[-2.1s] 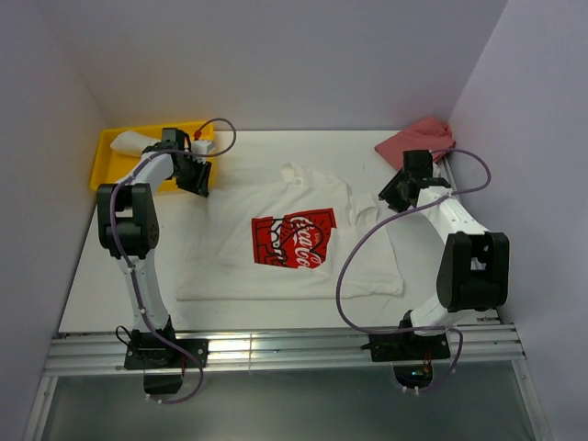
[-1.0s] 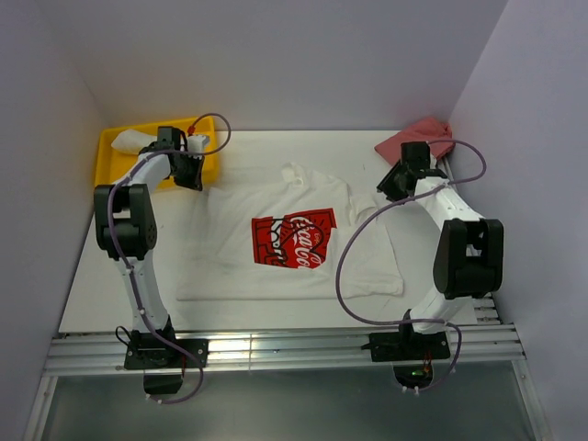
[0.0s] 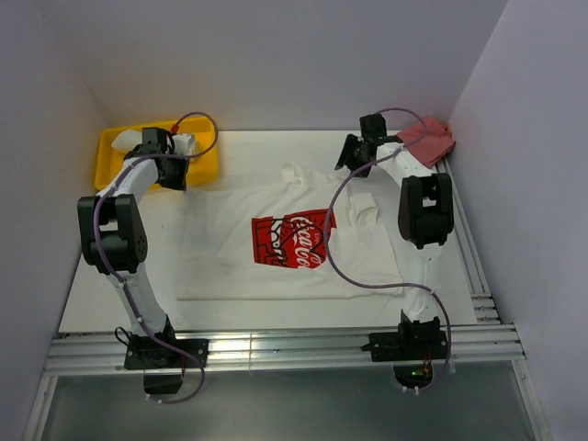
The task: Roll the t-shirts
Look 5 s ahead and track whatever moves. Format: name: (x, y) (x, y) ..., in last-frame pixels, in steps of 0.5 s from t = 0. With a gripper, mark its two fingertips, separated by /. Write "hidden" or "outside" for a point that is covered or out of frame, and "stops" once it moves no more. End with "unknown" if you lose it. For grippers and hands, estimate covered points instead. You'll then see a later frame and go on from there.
white t-shirt with red Coca-Cola print: (287, 240) (287, 240) (287, 241) (287, 243) (288, 250) (288, 251) (288, 251) (288, 251) (288, 255) stops
robot's left gripper: (186, 188)/(186, 188) (188, 189)/(188, 189) (189, 190)/(189, 190) (191, 197)/(191, 197) (189, 225)/(189, 225) (188, 235)/(188, 235) stops
robot's right gripper: (336, 169)/(349, 175) (330, 179)/(335, 181) (342, 179)/(342, 179) (345, 195)/(345, 195) (347, 225)/(351, 227) (328, 173)/(341, 179) (320, 194)/(331, 197) (334, 192)/(334, 192) (333, 235)/(334, 235) (329, 244)/(344, 252) (313, 220)/(327, 223)

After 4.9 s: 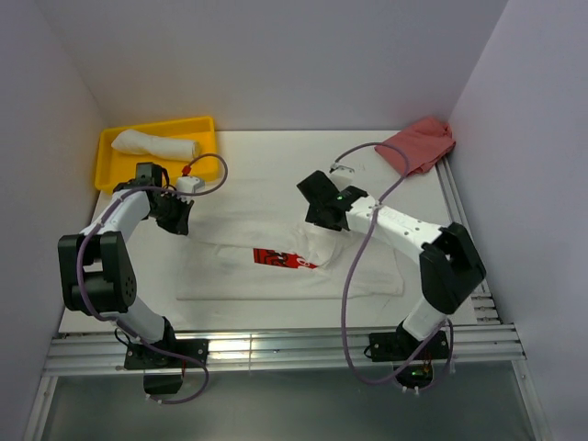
robot's left gripper: (188, 233)/(188, 233) (188, 232)/(188, 232) (189, 233)/(189, 233) (189, 232)/(189, 232) (189, 231)/(189, 231) (189, 232)/(189, 232) (188, 230)/(188, 230) (188, 228)/(188, 228) (189, 224)/(189, 224) stops
robot's right gripper: (316, 218)/(331, 222) (302, 228)/(316, 228) (310, 231)/(310, 231) (333, 235)/(333, 235) (363, 268)/(363, 268) (360, 259)/(373, 269) (354, 225)/(365, 230) (351, 224)/(358, 226) (354, 222)/(361, 225) (355, 221)/(356, 222) (362, 218)/(362, 218)

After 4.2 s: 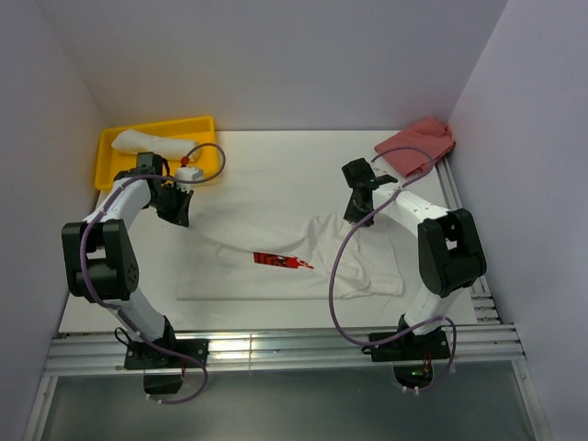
robot's right gripper: (353, 222)/(360, 224) (358, 221)/(358, 221) (364, 215)/(364, 215) (355, 214)/(363, 217) (353, 217)/(360, 220) (363, 222)/(363, 222) (378, 237)/(378, 237) (378, 242)/(388, 247) (376, 207)/(387, 214) (377, 211)/(387, 216) (386, 214)/(388, 215)

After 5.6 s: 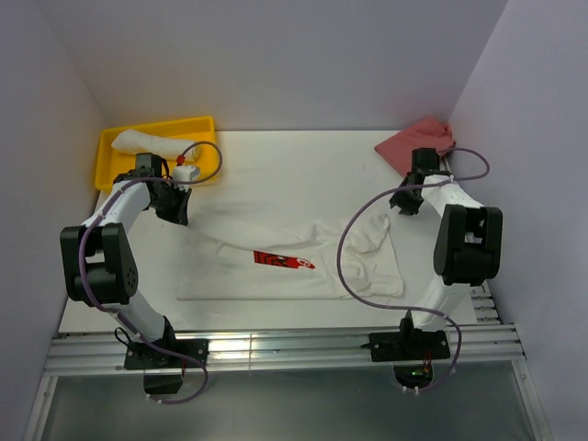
white t-shirt with red Coca-Cola print: (288, 258) (288, 258) (288, 258) (288, 256) (288, 246) (288, 241) (288, 239) (288, 242) (288, 247) (288, 251) (288, 256)
robot's left gripper: (187, 223)/(187, 223) (188, 223)/(188, 223) (190, 223)/(190, 223) (189, 221)/(189, 221) (186, 199)/(186, 199) (181, 193)/(181, 193) (178, 191)/(178, 191) (177, 191)/(177, 191) (176, 193)/(176, 193) (182, 220)/(182, 220) (182, 234)/(182, 234)
robot's right gripper: (393, 207)/(399, 212) (361, 242)/(373, 248) (351, 266)/(362, 271) (356, 240)/(356, 240) (368, 176)/(368, 176) (364, 166)/(364, 166) (361, 165)/(361, 165) (361, 153)/(361, 153) (360, 165)/(360, 165) (362, 211)/(362, 211) (367, 235)/(367, 235)

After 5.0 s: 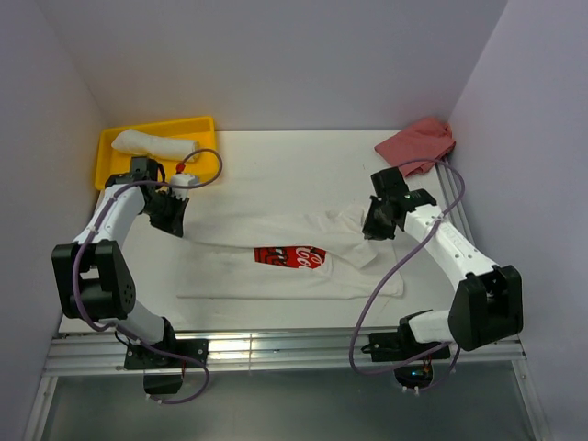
robot's left gripper: (182, 235)/(182, 235) (183, 251)/(183, 251) (173, 240)/(185, 245) (178, 224)/(190, 229) (189, 224)/(200, 228) (195, 230)/(204, 234) (196, 233)/(205, 236) stops
robot's right gripper: (367, 237)/(367, 237) (368, 256)/(375, 259) (370, 238)/(384, 244) (351, 209)/(364, 213) (354, 219)/(361, 220) (372, 236)/(372, 236) (361, 224)/(371, 227) (354, 223)/(362, 225) (367, 233)/(367, 233) (383, 245)/(383, 245) (381, 252)/(390, 256)

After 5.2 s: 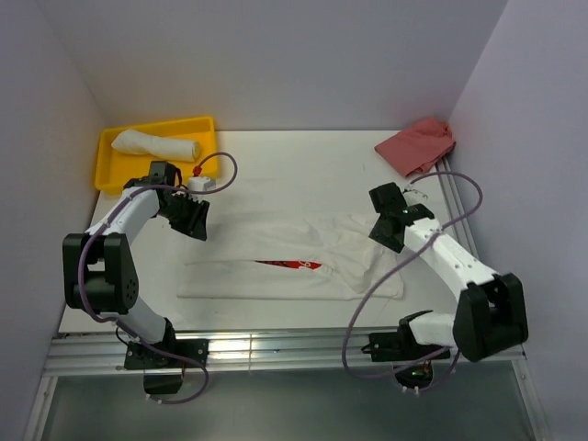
robot's left gripper: (199, 235)/(206, 238) (198, 233)/(207, 237) (198, 233)/(206, 237) (198, 234)/(206, 238) (216, 227)/(225, 233) (237, 220)/(247, 226) (242, 220)/(252, 227) (246, 217)/(256, 224) (259, 208)/(270, 217) (303, 233)/(310, 242) (319, 226)/(326, 235)
robot's right gripper: (380, 240)/(392, 246) (355, 271)/(367, 277) (359, 279)/(359, 279) (353, 245)/(353, 245) (342, 222)/(356, 230) (351, 235)/(364, 243) (349, 244)/(349, 244) (322, 220)/(329, 223) (325, 203)/(338, 210) (351, 246)/(357, 250) (348, 252)/(355, 257)

